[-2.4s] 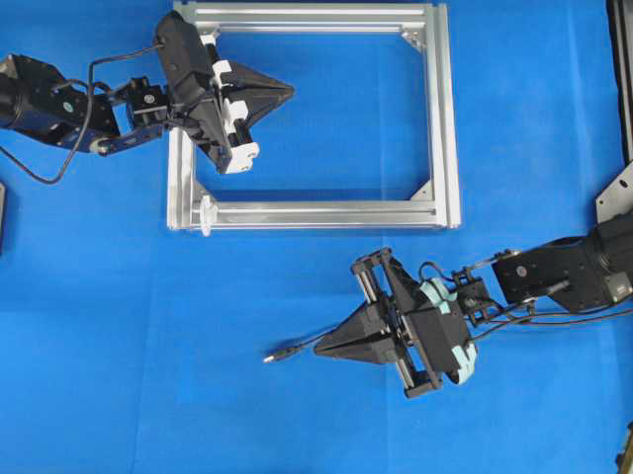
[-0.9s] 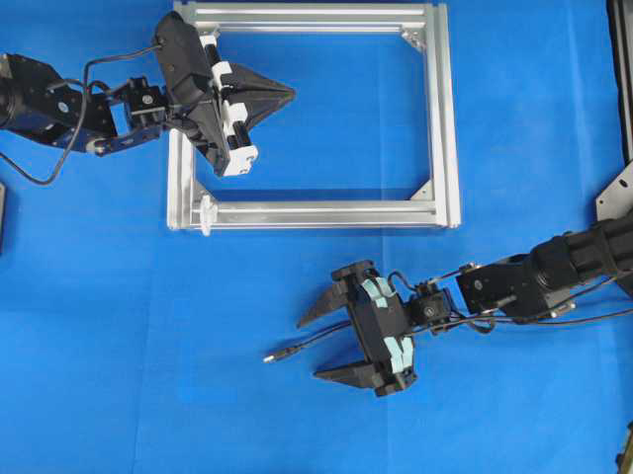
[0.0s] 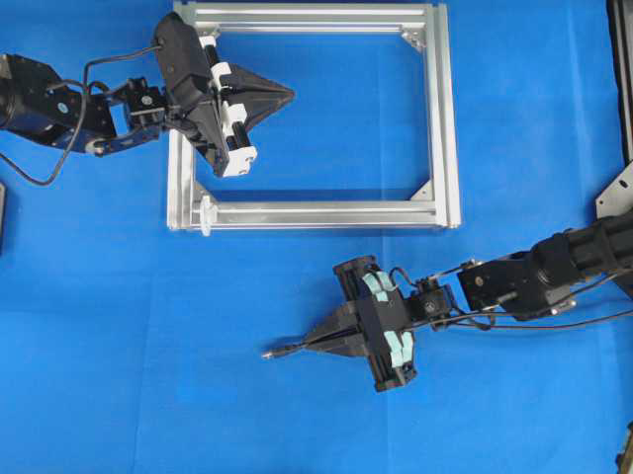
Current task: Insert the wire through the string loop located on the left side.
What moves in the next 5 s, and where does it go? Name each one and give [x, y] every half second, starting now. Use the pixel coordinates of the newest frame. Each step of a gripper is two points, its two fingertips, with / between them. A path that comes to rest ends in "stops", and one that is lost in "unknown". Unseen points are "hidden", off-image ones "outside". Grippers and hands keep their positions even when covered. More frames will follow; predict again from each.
black wire with plug: [447, 324] [445, 322] [445, 320] [445, 314] [445, 286] [445, 257] [442, 236] [426, 242] [414, 248] stops
robot's right gripper: [309, 349]/[309, 348] [309, 345]/[309, 344] [313, 343]/[313, 342] [313, 343]/[312, 342] [313, 338]/[313, 337] [305, 251]/[305, 250] [308, 205]/[308, 204] [285, 208]/[285, 207] [251, 208]/[251, 207] stops

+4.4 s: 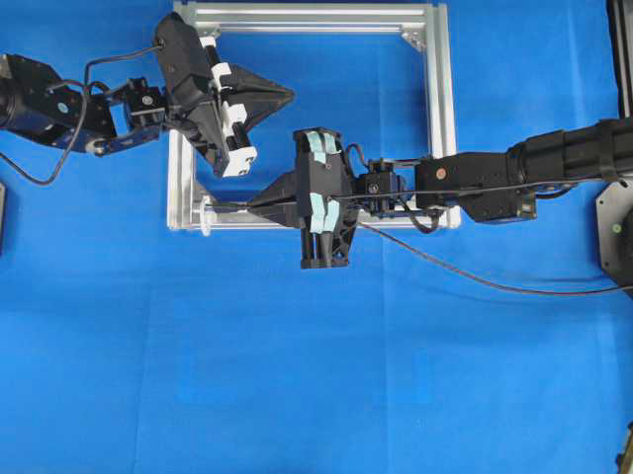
black wire with plug: [411, 249] [411, 249] [411, 249] [411, 249] [404, 253] [397, 256] stops
robot's left gripper: [291, 94]/[293, 98] [291, 94]/[293, 98] [291, 94]/[293, 98] [291, 94]/[293, 97] [291, 94]/[293, 98] [292, 94]/[293, 98] [285, 94]/[287, 98] [200, 89]/[201, 93] [150, 92]/[152, 96] [159, 195]/[159, 200] [163, 200]/[162, 205]
robot's right gripper: [250, 210]/[250, 209] [251, 210]/[251, 209] [251, 210]/[251, 209] [251, 210]/[251, 209] [236, 212]/[236, 211] [210, 212]/[210, 211] stops

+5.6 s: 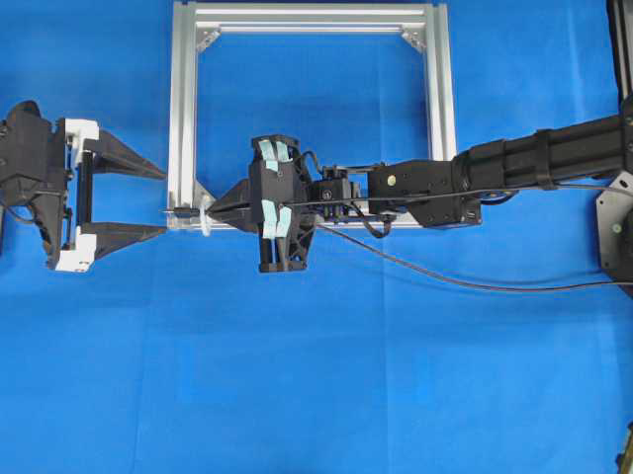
black wire with plug: [395, 258] [395, 258] [395, 258] [395, 258] [395, 258] [395, 258] [395, 257] [389, 258] [371, 265] [348, 269] [336, 262]
robot's left gripper: [163, 170]/[162, 237] [159, 168]/[160, 233] [188, 180]/[191, 241] [189, 180]/[191, 241] [189, 188]/[191, 238] [190, 211]/[190, 221] [190, 211]/[190, 220] [184, 212]/[184, 221] [136, 207]/[136, 217] [87, 204]/[86, 215] [63, 200]/[61, 211]
robot's right gripper: [210, 214]/[210, 213] [210, 214]/[210, 213] [211, 214]/[211, 213] [211, 214]/[211, 214] [211, 214]/[211, 213] [211, 214]/[211, 213] [211, 226]/[212, 200] [211, 245]/[214, 181] [219, 247]/[222, 183] stops

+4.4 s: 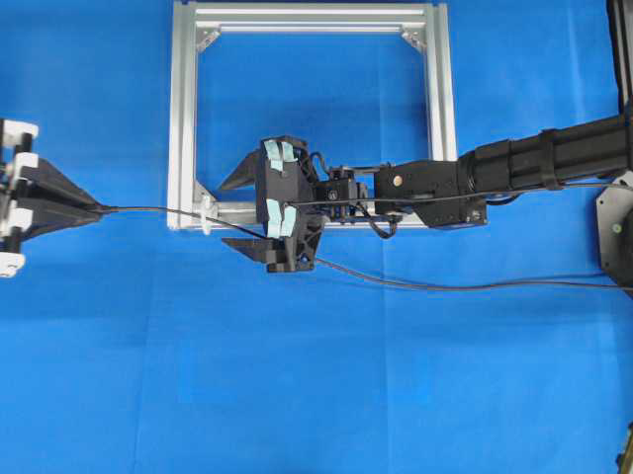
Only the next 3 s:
black wire with plug: [351, 271] [336, 262] [336, 262] [344, 264] stops
robot's left gripper: [99, 207]/[98, 217] [63, 201]/[62, 211] [65, 198]/[64, 210] [69, 171]/[60, 237] [70, 169]/[60, 236] stops
robot's right gripper: [218, 246]/[222, 183] [217, 244]/[221, 180] [217, 242]/[221, 178] [217, 242]/[221, 178] [206, 224]/[212, 153] [208, 208]/[215, 131] [208, 208]/[215, 131]

